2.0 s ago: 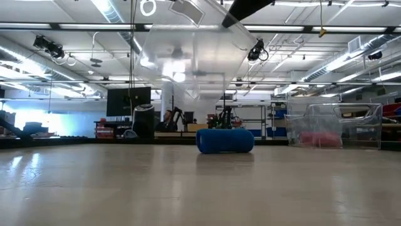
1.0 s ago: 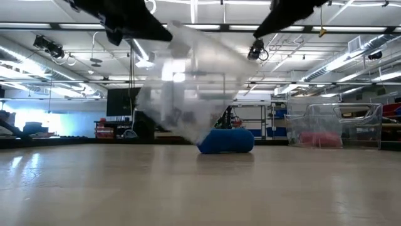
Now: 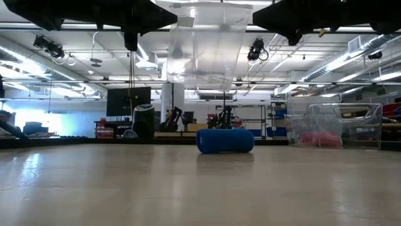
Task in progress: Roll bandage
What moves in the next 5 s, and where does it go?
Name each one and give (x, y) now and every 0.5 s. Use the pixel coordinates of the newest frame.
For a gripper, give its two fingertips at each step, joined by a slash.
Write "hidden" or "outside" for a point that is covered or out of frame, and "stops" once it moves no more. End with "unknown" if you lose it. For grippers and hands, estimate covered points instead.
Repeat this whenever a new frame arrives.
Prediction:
clear plastic zipper bag: (206, 45) (206, 44) (210, 39) (210, 38) (212, 39) (210, 40) (204, 43) (197, 49) (197, 55) (209, 61) (220, 67)
robot's left gripper: (177, 18)/(177, 18) (176, 16)/(176, 16) (180, 14)/(180, 14) (180, 12)/(180, 12) (203, 9)/(203, 9) (205, 9)/(205, 9) (206, 15)/(206, 15) (207, 20)/(207, 20) (207, 20)/(207, 20) (200, 39)/(200, 39) (199, 42)/(199, 42)
robot's right gripper: (253, 16)/(253, 21) (253, 7)/(252, 14) (249, 1)/(248, 6) (247, 7)/(247, 8) (241, 6)/(241, 6) (241, 7)/(241, 7) (218, 16)/(218, 16) (212, 21)/(212, 21) (216, 33)/(216, 33) (233, 43)/(232, 46) (249, 34)/(249, 38)

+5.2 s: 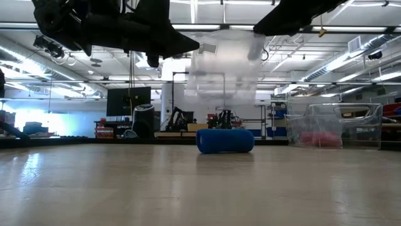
clear plastic zipper bag: (224, 69) (222, 74) (204, 85) (203, 85) (201, 88) (200, 93) (196, 93) (192, 91) (192, 88) (197, 85) (198, 83)
blue bandage roll: (225, 141) (225, 141) (225, 141) (225, 141) (226, 140) (236, 74) (237, 57) (235, 58) (233, 53) (232, 45) (232, 41)
robot's left gripper: (199, 45)/(199, 45) (198, 44)/(198, 44) (187, 55)/(187, 55) (187, 57)/(187, 57) (187, 60)/(187, 60) (184, 67)/(184, 67) (184, 66)/(184, 66) (185, 62)/(185, 62) (185, 62)/(185, 62) (185, 63)/(185, 63) (184, 51)/(184, 51)
robot's right gripper: (254, 30)/(254, 34) (272, 46)/(270, 49) (260, 88)/(256, 86) (241, 130)/(233, 121) (241, 152)/(235, 144) (253, 85)/(252, 84) (239, 45)/(239, 43) (241, 58)/(241, 57) (244, 59)/(243, 57) (244, 49)/(243, 47) (242, 45)/(242, 43)

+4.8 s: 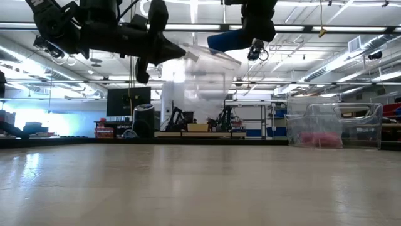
clear plastic zipper bag: (199, 83) (196, 82) (196, 85) (196, 83) (195, 84) (197, 83) (197, 83) (196, 81) (198, 74) (193, 69) (188, 65)
blue bandage roll: (232, 41) (231, 41) (226, 51) (235, 61) (229, 56) (232, 57) (231, 55) (233, 59) (232, 50) (229, 50) (226, 52)
robot's left gripper: (185, 53)/(185, 53) (182, 51)/(182, 51) (198, 50)/(198, 50) (202, 44)/(202, 44) (203, 47)/(203, 47) (205, 44)/(205, 44) (206, 42)/(206, 42) (206, 41)/(206, 41) (206, 37)/(206, 37) (207, 32)/(207, 32) (208, 31)/(208, 31)
robot's right gripper: (242, 45)/(242, 43) (241, 45)/(241, 43) (236, 54)/(236, 52) (247, 64)/(246, 63) (237, 58)/(236, 56) (242, 59)/(241, 57) (239, 60)/(238, 58) (242, 62)/(241, 61) (245, 53)/(244, 52) (237, 56)/(236, 55) (237, 59)/(236, 58)

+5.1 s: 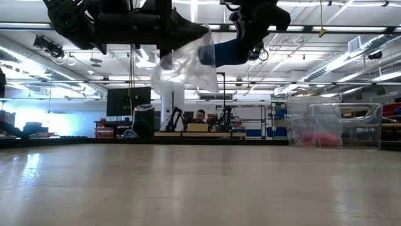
clear plastic zipper bag: (187, 65) (188, 63) (190, 62) (192, 63) (194, 73) (190, 73) (182, 66) (179, 74) (186, 77) (194, 70) (200, 56)
blue bandage roll: (225, 53) (227, 51) (229, 50) (231, 51) (236, 65) (231, 68) (220, 65) (213, 73) (215, 73) (218, 64) (220, 50)
robot's left gripper: (208, 31)/(208, 31) (202, 26)/(202, 26) (191, 21)/(191, 21) (196, 31)/(196, 31) (206, 45)/(206, 45) (213, 51)/(213, 51) (213, 50)/(213, 50) (214, 49)/(214, 49) (208, 45)/(208, 45) (208, 48)/(208, 48) (208, 40)/(208, 40)
robot's right gripper: (237, 59)/(236, 58) (244, 58)/(242, 58) (235, 49)/(234, 49) (241, 56)/(241, 56) (251, 65)/(250, 66) (246, 85)/(245, 86) (234, 70)/(233, 70) (223, 79)/(223, 80) (225, 73)/(225, 75) (229, 75)/(230, 77) (228, 63)/(229, 65)

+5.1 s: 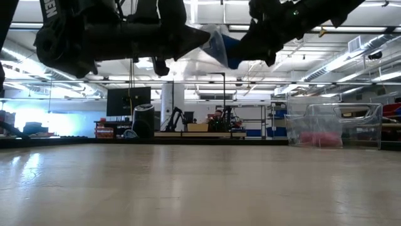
clear plastic zipper bag: (202, 53) (211, 45) (219, 39) (224, 37) (228, 34) (231, 31) (226, 20) (221, 9) (227, 6) (240, 17) (237, 36)
blue bandage roll: (221, 48) (227, 44) (235, 41) (241, 36) (247, 31) (251, 25) (245, 16) (240, 6) (248, 1) (258, 14) (246, 46)
robot's left gripper: (209, 37)/(209, 37) (210, 35)/(210, 35) (232, 29)/(232, 29) (231, 3)/(231, 3) (225, 0)/(225, 0) outside outside outside outside outside outside
robot's right gripper: (228, 56)/(228, 58) (240, 50)/(240, 52) (243, 49)/(243, 50) (238, 44)/(236, 45) outside/(260, 8) outside/(277, 4) (269, 14)/(269, 17) (250, 9)/(252, 10) outside outside (267, 13)/(267, 13)

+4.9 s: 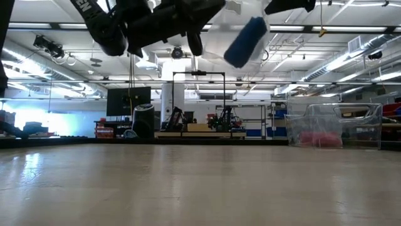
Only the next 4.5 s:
clear plastic zipper bag: (237, 33) (240, 52) (243, 71) (227, 104) (235, 105) (237, 108) (238, 107) stops
blue bandage roll: (246, 42) (248, 63) (251, 84) (227, 121) (229, 126) (231, 127) (232, 125) stops
robot's left gripper: (224, 2)/(224, 2) (225, 27)/(225, 27) (228, 25)/(228, 25) (211, 72)/(211, 72) (211, 76)/(211, 76) (216, 80)/(216, 80) (220, 74)/(220, 74) stops
robot's right gripper: (266, 11)/(266, 11) (275, 9)/(275, 9) (274, 54)/(274, 54) (279, 54)/(279, 55) (236, 41)/(235, 47) (219, 58)/(220, 63) (223, 65)/(224, 67) (225, 65)/(225, 66) (225, 60)/(226, 66) (223, 62)/(224, 65)

